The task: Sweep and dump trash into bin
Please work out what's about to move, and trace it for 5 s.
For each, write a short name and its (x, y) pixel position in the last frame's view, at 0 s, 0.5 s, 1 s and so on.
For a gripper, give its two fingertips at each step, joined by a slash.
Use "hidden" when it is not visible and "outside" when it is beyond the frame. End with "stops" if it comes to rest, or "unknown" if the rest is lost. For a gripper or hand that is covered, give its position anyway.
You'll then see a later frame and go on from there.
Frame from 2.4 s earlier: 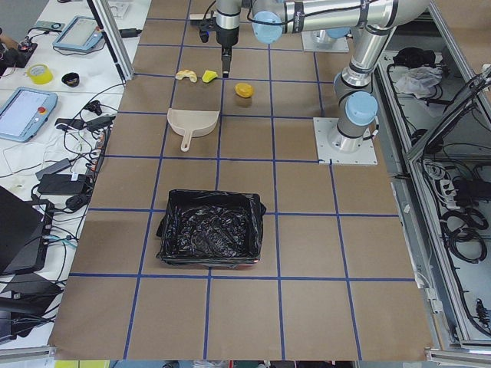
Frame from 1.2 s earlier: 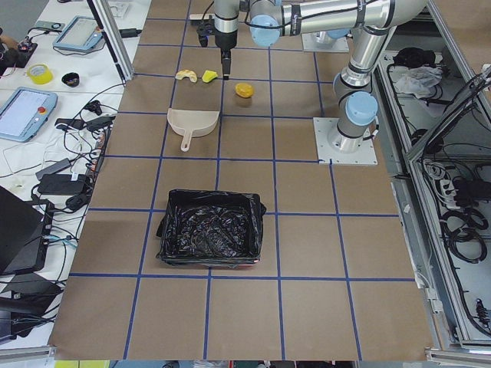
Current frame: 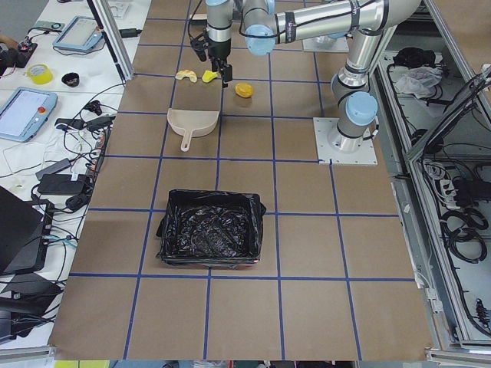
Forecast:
robot's left gripper: (224, 88)/(214, 74) (209, 89)/(194, 74) (213, 101)/(194, 90) (212, 110)/(190, 106) (199, 118)/(177, 119) (192, 133)/(170, 135) (195, 140)/(174, 141) (193, 138)/(172, 138) (199, 143)/(179, 143) (196, 144)/(185, 144) (191, 144)/(183, 144)
robot's right gripper: outside (233, 0)/outside (225, 8)/outside (222, 11)/(220, 2) (227, 18)/(225, 9) (228, 19)/(225, 10) (228, 19)/(226, 11) (228, 20)/(227, 15) (229, 20)/(228, 16) (229, 19)/(228, 16) (225, 13)/(224, 10)

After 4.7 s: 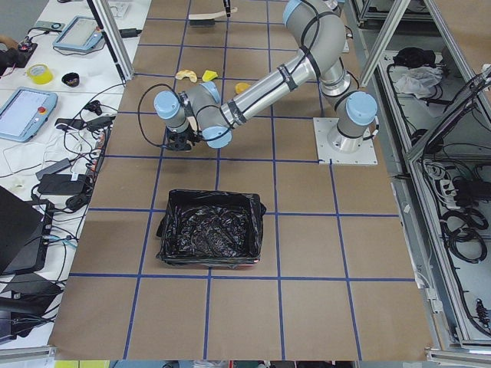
beige dustpan: (192, 124) (188, 117) (185, 109) (183, 96) (185, 92) (187, 90) (190, 87) stops
hand brush with black bristles: (209, 18) (205, 16) (201, 15) (202, 24) (204, 34) (205, 44) (206, 53) (207, 59) (207, 61) (207, 64) (207, 66)
robot's left gripper: (194, 144)/(186, 144) (188, 143)/(181, 143) (183, 130)/(175, 130) (182, 118)/(174, 118) (183, 108)/(175, 108) (186, 108)/(179, 109) (188, 106)/(181, 106) stops
robot's right gripper: (228, 18)/(227, 15) (223, 13)/(223, 10) (222, 16)/(221, 13) (223, 27)/(224, 24) (218, 39)/(219, 36) (221, 50)/(222, 46) (226, 57)/(227, 54) (230, 69)/(230, 65) (228, 76)/(229, 73) stops

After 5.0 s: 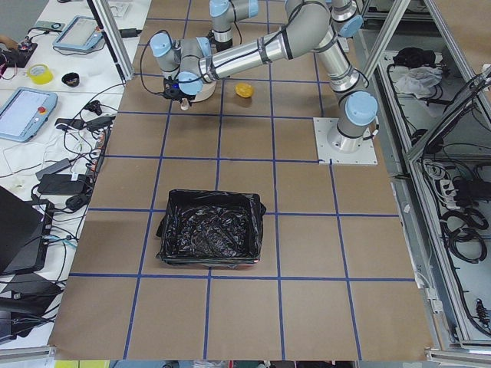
beige dustpan: (193, 87) (193, 87) (193, 88) (193, 89) (204, 92) (219, 97) (225, 103) (230, 108) (236, 111) (243, 106) (243, 103)
hand brush with black bristles: (207, 66) (207, 58) (208, 51) (208, 43) (224, 43) (236, 48) (241, 53) (244, 57) (247, 63) (249, 74) (251, 79)
pale curved bread piece: hidden hidden hidden hidden hidden hidden hidden hidden (222, 108) (229, 102) (229, 99)
yellow sponge piece: hidden hidden hidden hidden hidden (217, 91) (222, 97) (224, 103) (227, 106) (232, 102) (232, 99)
robot's left gripper: (191, 106)/(184, 106) (192, 102)/(185, 102) (189, 103)/(182, 103) (190, 109)/(183, 109) (203, 112)/(195, 112) (221, 118)/(214, 118) (228, 130)/(220, 130) (235, 137)/(228, 137) (241, 131)/(233, 131) (248, 124)/(240, 124) (248, 124)/(241, 124)
robot's right gripper: (228, 78)/(229, 75) (223, 65)/(224, 62) (221, 51)/(221, 47) (229, 47)/(229, 43) (247, 46)/(247, 42) (257, 52)/(257, 49) (263, 59)/(263, 55) (264, 61)/(264, 57) (268, 67)/(269, 63) (270, 80)/(270, 76) (271, 85)/(272, 82)

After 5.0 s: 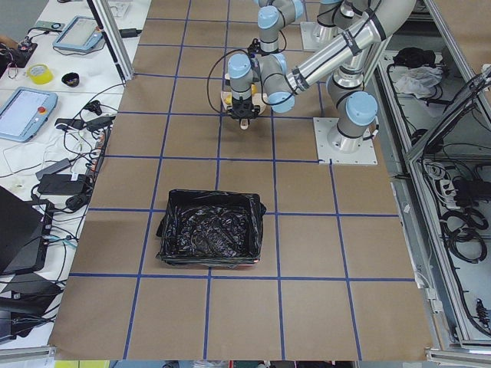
beige dustpan: (243, 103) (239, 97) (234, 91) (227, 93) (220, 94) (214, 104) (208, 116) (202, 128) (200, 155) (198, 185) (197, 210)
hand brush with black bristles: (251, 79) (247, 74) (243, 68) (234, 51) (225, 34) (218, 25) (210, 18) (203, 11) (203, 12) (205, 15) (206, 17)
pale curved bread piece: (229, 99) (226, 94) (222, 89) (215, 90) (208, 92) hidden hidden hidden hidden hidden hidden
yellow sponge piece: (232, 100) (229, 95) (225, 91) (218, 92) (211, 93) hidden hidden hidden hidden hidden hidden
orange potato-like lump: (247, 91) (246, 90) (244, 90) (237, 91) (230, 93) (224, 102) (217, 113) (210, 124) hidden hidden hidden
robot's left gripper: (248, 124)/(241, 124) (243, 119)/(236, 119) (239, 113)/(232, 113) (237, 113)/(230, 113) (227, 117)/(220, 117) (219, 128)/(211, 129) (208, 141)/(199, 141) (203, 157)/(193, 158) (196, 178)/(185, 179) (193, 214)/(182, 216) (202, 243)/(190, 245)
robot's right gripper: (271, 85)/(272, 81) (268, 90)/(268, 87) (264, 77)/(265, 73) (258, 56)/(259, 52) (247, 38)/(248, 34) (236, 18)/(237, 15) (225, 12)/(225, 8) (221, 11)/(221, 8) (221, 14)/(221, 11) (223, 18)/(224, 15) (225, 19)/(225, 16)

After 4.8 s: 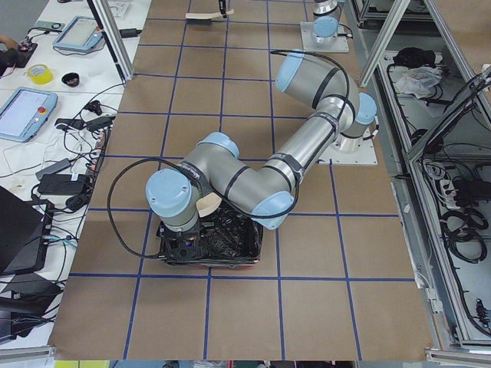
beige dustpan: (196, 205) (197, 220) (200, 233) (208, 243) (211, 248) (209, 245) (206, 240) (204, 235) (200, 232) (197, 230) (199, 221)
pale curved bread piece: hidden hidden (185, 229) (198, 231) (210, 227) (217, 218) stops
robot's left gripper: (198, 237)/(187, 238) (209, 256)/(198, 257) (211, 280)/(199, 281) (202, 279)/(189, 279) (203, 271)/(190, 271) (197, 250)/(184, 250) (198, 237)/(186, 237) (198, 239)/(185, 239) (196, 238)/(183, 238) (188, 232)/(175, 231) (192, 219)/(179, 217)
robot's right gripper: (224, 19)/(224, 16) (226, 19)/(226, 16) (229, 20)/(228, 17) (228, 19)/(228, 16) (228, 19)/(228, 16) (228, 19)/(228, 16) (228, 19)/(228, 16) (228, 19)/(228, 15) (227, 19)/(227, 14) (222, 10)/outside (220, 0)/outside

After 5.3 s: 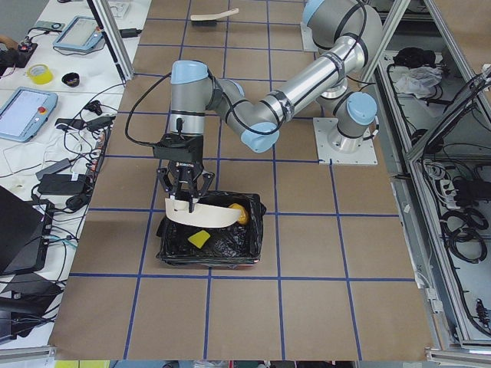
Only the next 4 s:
beige dustpan: (202, 214) (187, 195) (179, 172) (171, 149) (165, 128) (174, 126) (182, 124) (185, 122) (188, 121)
robot's left gripper: (190, 213)/(178, 212) (175, 201)/(162, 198) (164, 179)/(154, 177) (166, 159)/(157, 158) (167, 147)/(158, 147) (177, 143)/(169, 143) (185, 144)/(178, 144) (188, 141)/(181, 141) (191, 142)/(184, 141)

